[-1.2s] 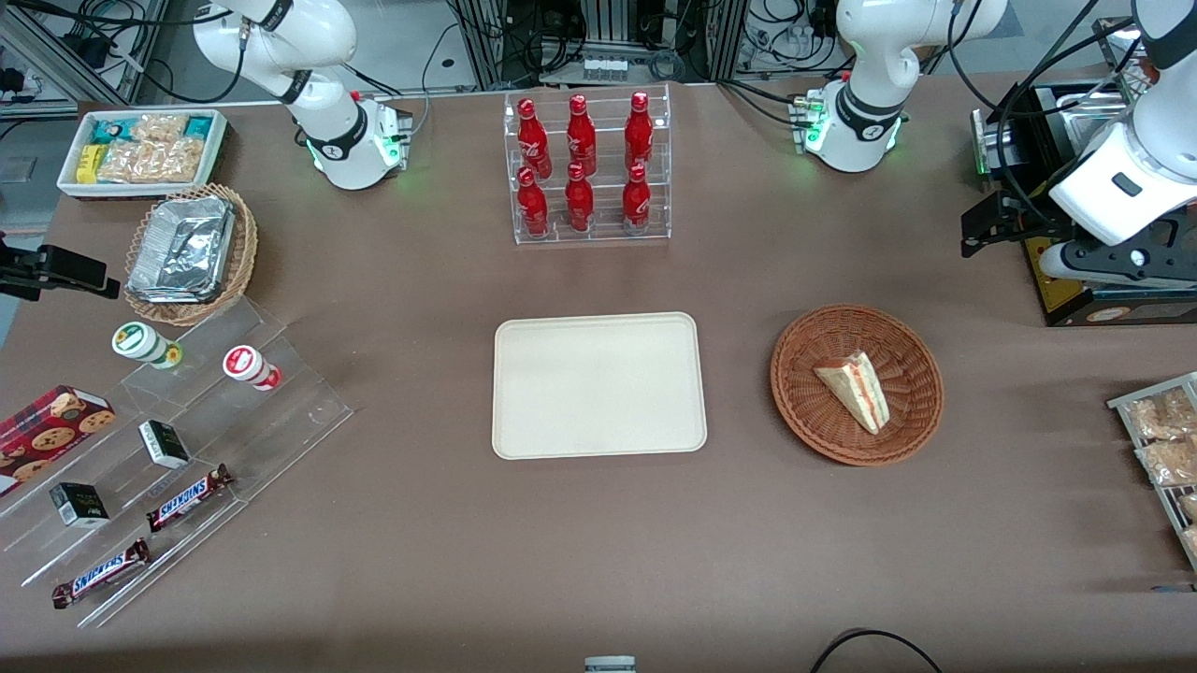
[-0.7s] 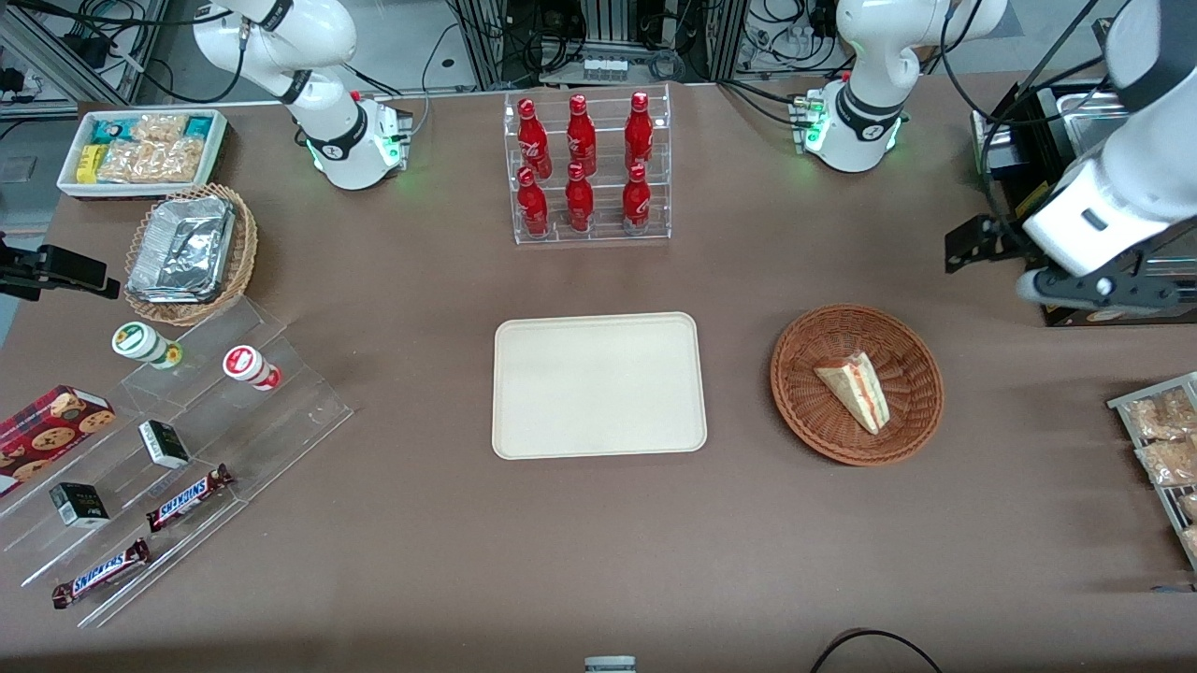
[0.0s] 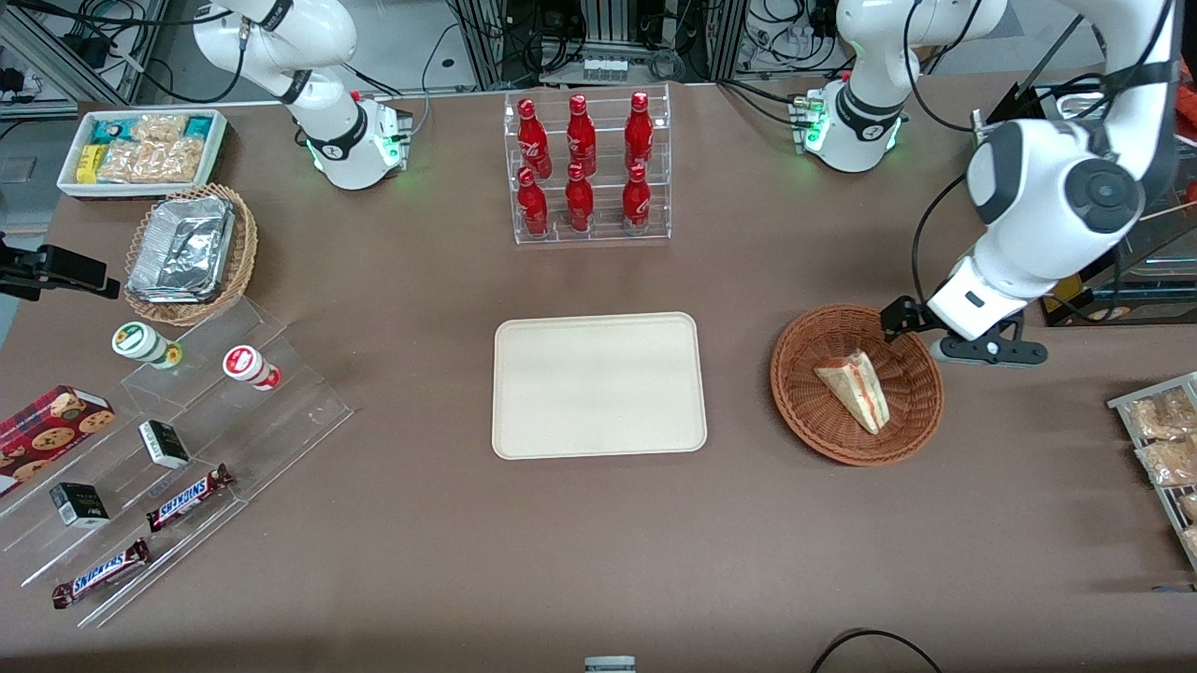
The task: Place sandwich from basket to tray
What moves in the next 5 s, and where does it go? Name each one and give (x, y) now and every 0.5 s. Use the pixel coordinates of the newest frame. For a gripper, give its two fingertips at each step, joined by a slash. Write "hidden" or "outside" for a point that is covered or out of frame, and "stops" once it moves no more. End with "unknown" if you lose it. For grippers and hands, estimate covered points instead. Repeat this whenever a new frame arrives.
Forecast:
triangular sandwich: (855, 389) (855, 389) (855, 389) (855, 389) (855, 389) (853, 392) (769, 392) (678, 391) (616, 388) (596, 384) (591, 383)
gripper: (890, 337)/(949, 341) (857, 356)/(906, 339) (848, 374)/(885, 343) (839, 387)/(871, 355) (845, 384)/(863, 369) (850, 378)/(857, 373) (762, 371)/(771, 368) (659, 369)/(668, 367) (599, 363)/(608, 361) (589, 363)/(597, 360) (581, 366)/(599, 361)

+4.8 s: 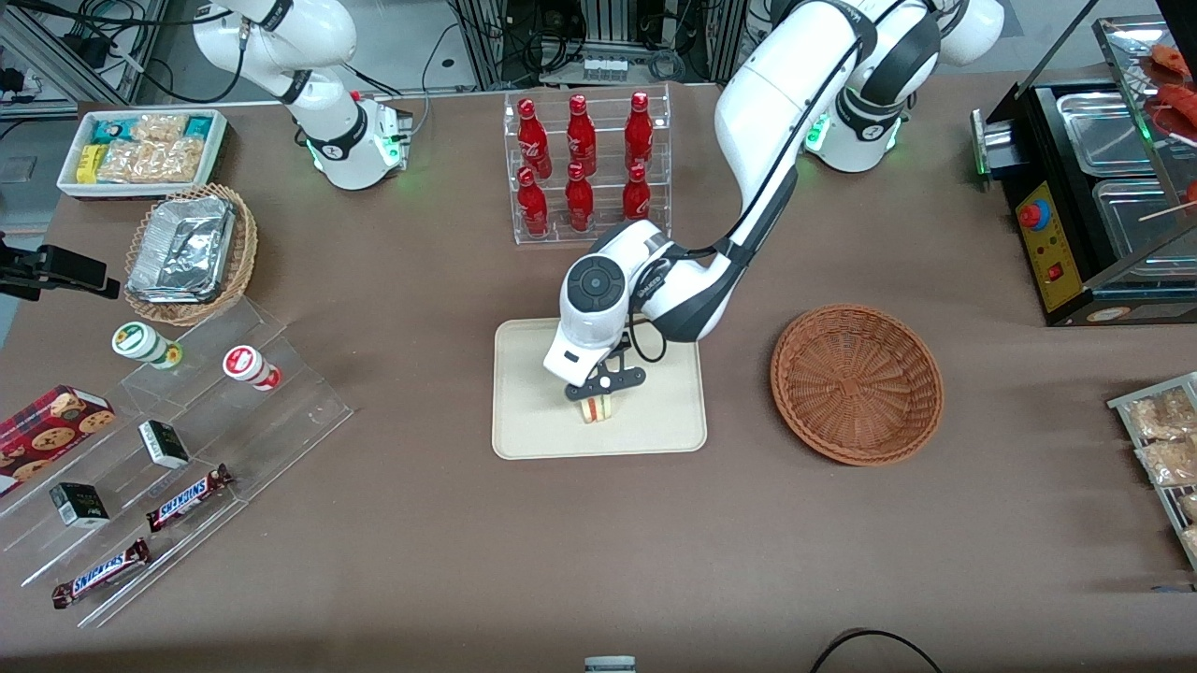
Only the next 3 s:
gripper: (586, 365)/(594, 362) (565, 370)/(604, 360) (571, 359)/(625, 345) (621, 357)/(677, 340) (749, 370)/(812, 358) (859, 337)/(927, 339) (948, 282)/(1021, 290)

